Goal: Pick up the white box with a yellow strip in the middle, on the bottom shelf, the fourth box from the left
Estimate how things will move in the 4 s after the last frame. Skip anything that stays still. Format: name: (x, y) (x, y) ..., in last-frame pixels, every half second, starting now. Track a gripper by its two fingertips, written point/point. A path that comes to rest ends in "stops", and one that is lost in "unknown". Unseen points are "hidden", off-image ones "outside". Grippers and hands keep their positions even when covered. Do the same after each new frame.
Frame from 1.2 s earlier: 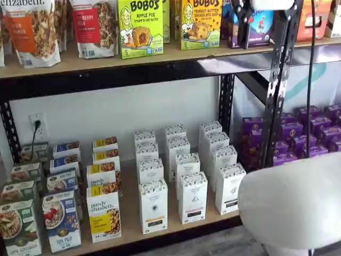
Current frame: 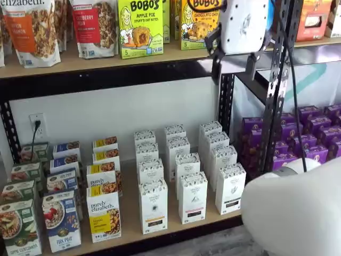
gripper: (216, 80)/(247, 77) (202, 107)/(231, 103) (191, 132)/(218, 124) (172, 154)/(199, 148) (155, 171)/(180, 166) (150, 187)/(174, 182) (148, 195)/(171, 189) (147, 194)/(168, 189) (146, 189)/(166, 184)

